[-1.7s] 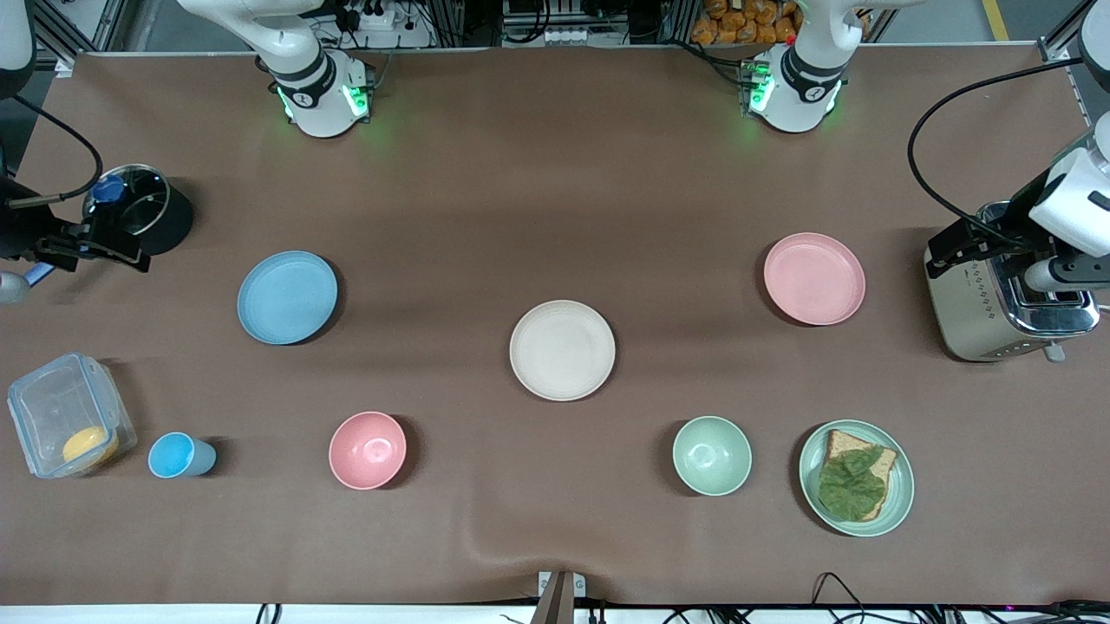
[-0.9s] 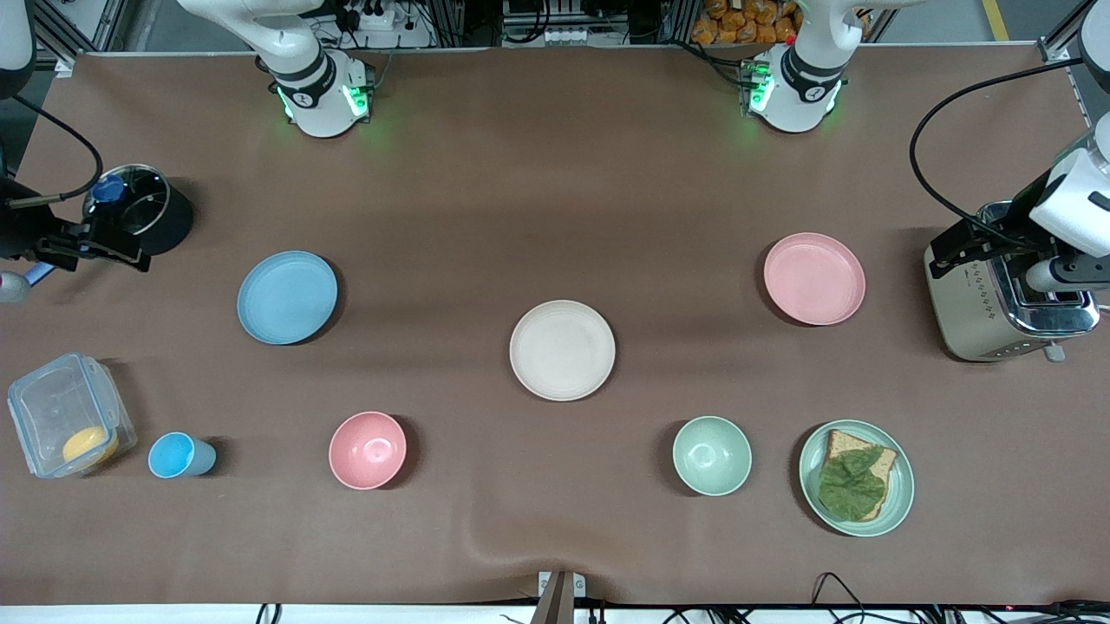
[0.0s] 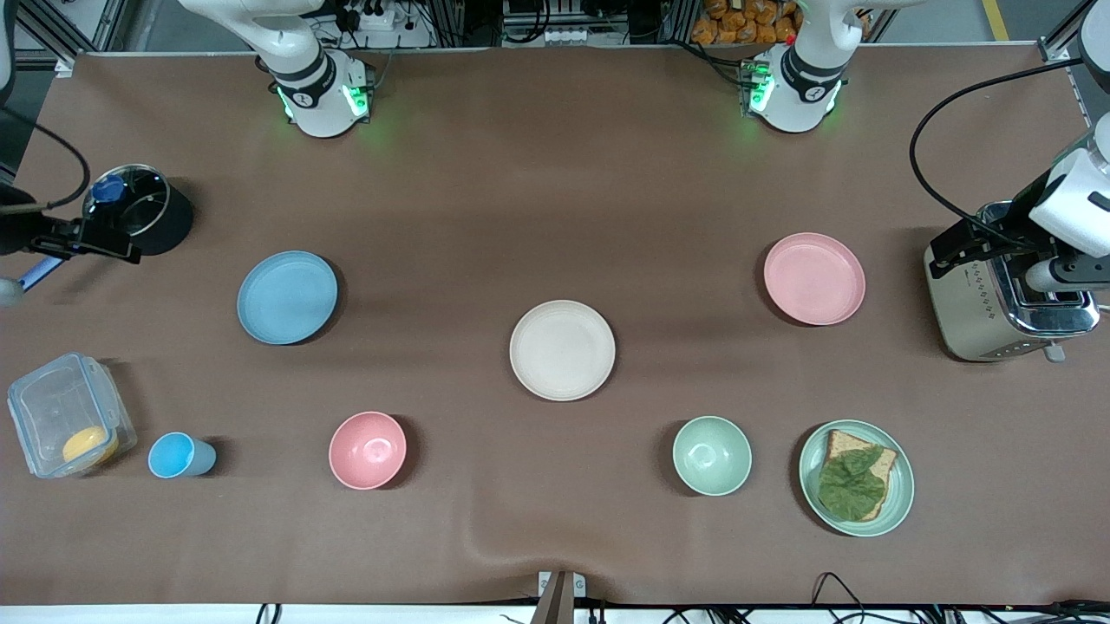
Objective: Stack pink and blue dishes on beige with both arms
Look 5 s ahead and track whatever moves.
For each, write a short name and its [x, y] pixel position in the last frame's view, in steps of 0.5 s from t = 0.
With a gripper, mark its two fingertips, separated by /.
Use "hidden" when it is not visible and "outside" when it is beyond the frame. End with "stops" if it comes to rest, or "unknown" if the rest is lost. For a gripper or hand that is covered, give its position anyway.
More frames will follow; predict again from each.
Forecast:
blue plate: [288, 296] [288, 296] [288, 296] [288, 296] [288, 296] [288, 296] [294, 296] [274, 288] [249, 277] [224, 267] [226, 268]
robot's right gripper: [76, 254]/[138, 257] [80, 275]/[132, 279] [167, 296]/[205, 298] [206, 309]/[238, 307] [221, 313]/[252, 306] [244, 315]/[272, 305] [257, 315]/[265, 310] [254, 315]/[255, 314] [220, 302]/[221, 301] [184, 295]/[185, 294] [185, 296]/[186, 294]

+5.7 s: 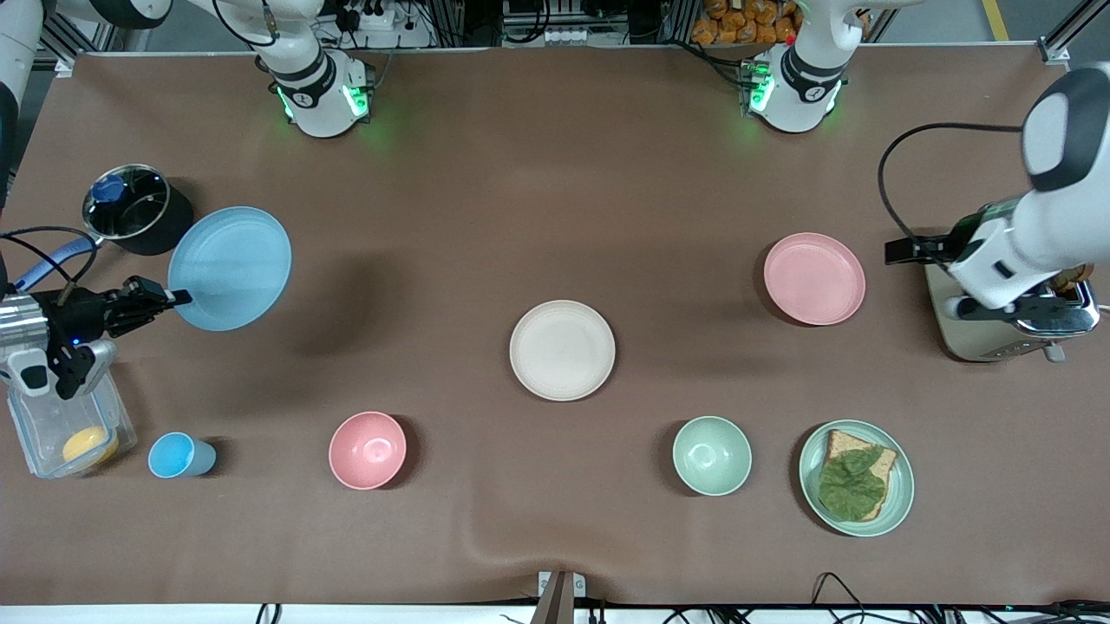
blue plate: [229, 269] [229, 269] [229, 269] [229, 269] [230, 268] [230, 267] [231, 267] [231, 267] [231, 267] [259, 277] [343, 309]
pink plate: [813, 279] [813, 279] [813, 279] [813, 280] [808, 283] [804, 287] [758, 299] [628, 334] [575, 352] [567, 348] [566, 348]
robot's left gripper: [889, 259]/[948, 258] [854, 254]/[904, 253] [848, 269]/[891, 271] [848, 270]/[886, 274] [858, 276]/[867, 278] [874, 271]/[876, 272] [808, 294]/[811, 294] [667, 328]/[670, 328] [613, 336]/[616, 336] [604, 337]/[624, 337] [658, 346]/[711, 350]
robot's right gripper: [190, 297]/[191, 296] [191, 297]/[191, 295] [191, 297]/[192, 295] [191, 296]/[192, 295] [192, 296]/[193, 295] [192, 296]/[193, 295] [192, 296]/[193, 294] [192, 295]/[193, 294] [193, 295]/[194, 294] [194, 295]/[195, 293] [242, 302]/[243, 301]

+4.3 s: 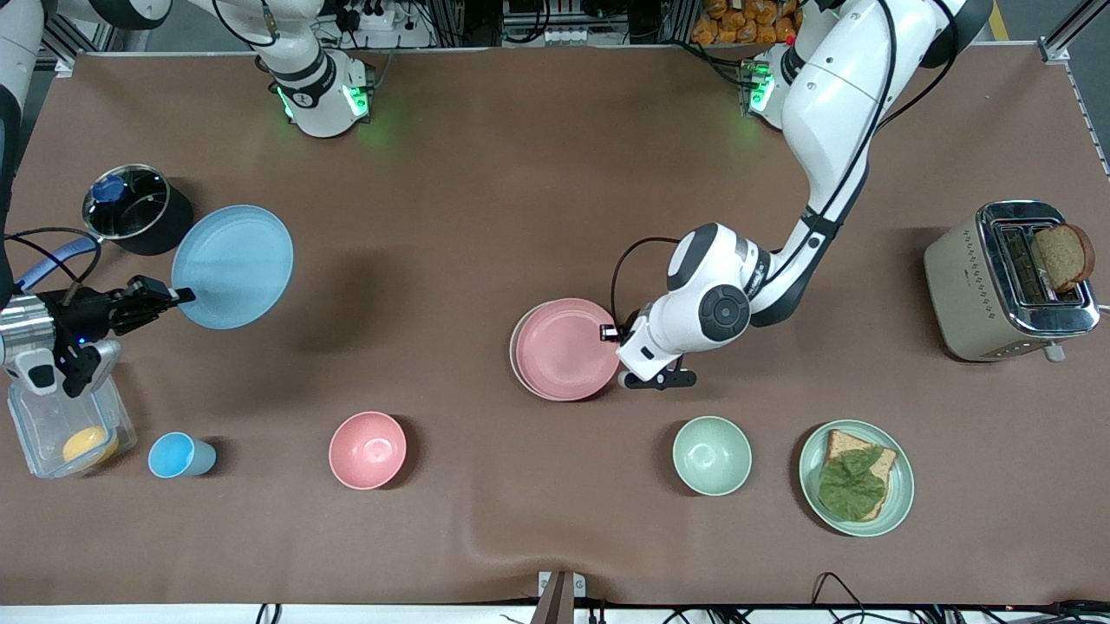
blue plate: [232, 267] [317, 299] [401, 331] [476, 356] [512, 353] [544, 350] [551, 349] [558, 349] stops
robot's left gripper: [610, 336]/[619, 336] [623, 342]/[667, 345] [747, 349]/[808, 355] [819, 345]/[884, 347] [859, 332]/[928, 333] [901, 291]/[968, 292] [882, 283]/[947, 282] [881, 283]/[947, 282] [883, 287]/[949, 286] stops
robot's right gripper: [194, 295]/[195, 293] [211, 296]/[212, 295] [335, 333]/[337, 333] [432, 362]/[433, 362] [482, 353]/[483, 353] [497, 347]/[499, 347] [513, 346]/[516, 346] [498, 355]/[528, 353] [419, 367]/[458, 368] [263, 379]/[304, 380] [166, 375]/[216, 375]

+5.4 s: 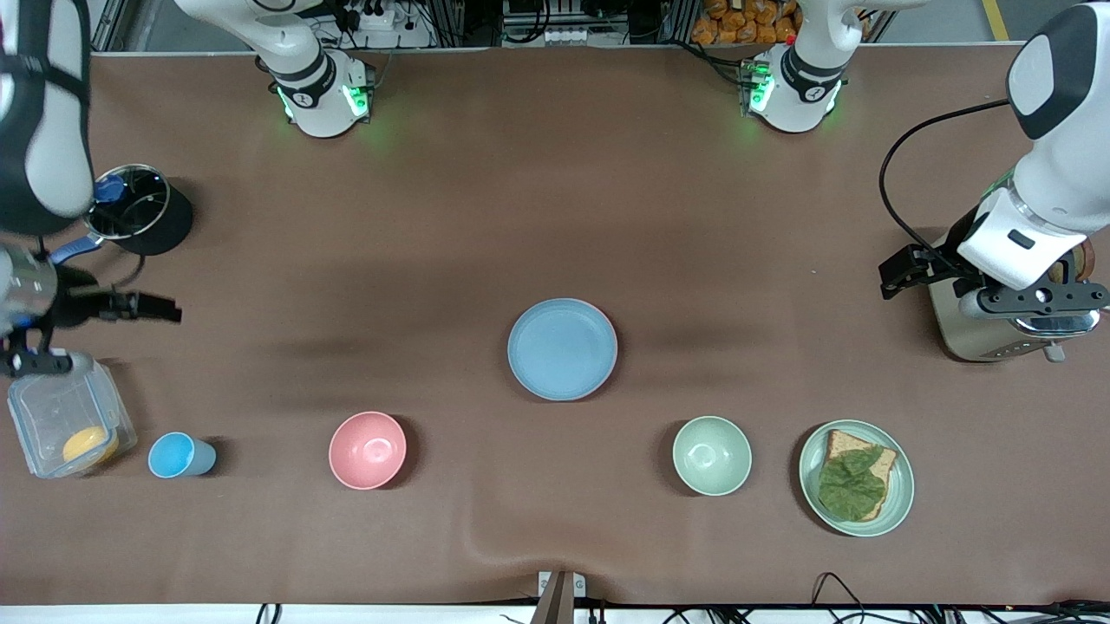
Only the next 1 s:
robot's right gripper: [121, 316]/[178, 317] [73, 245]/[136, 248] [57, 239]/[121, 244]

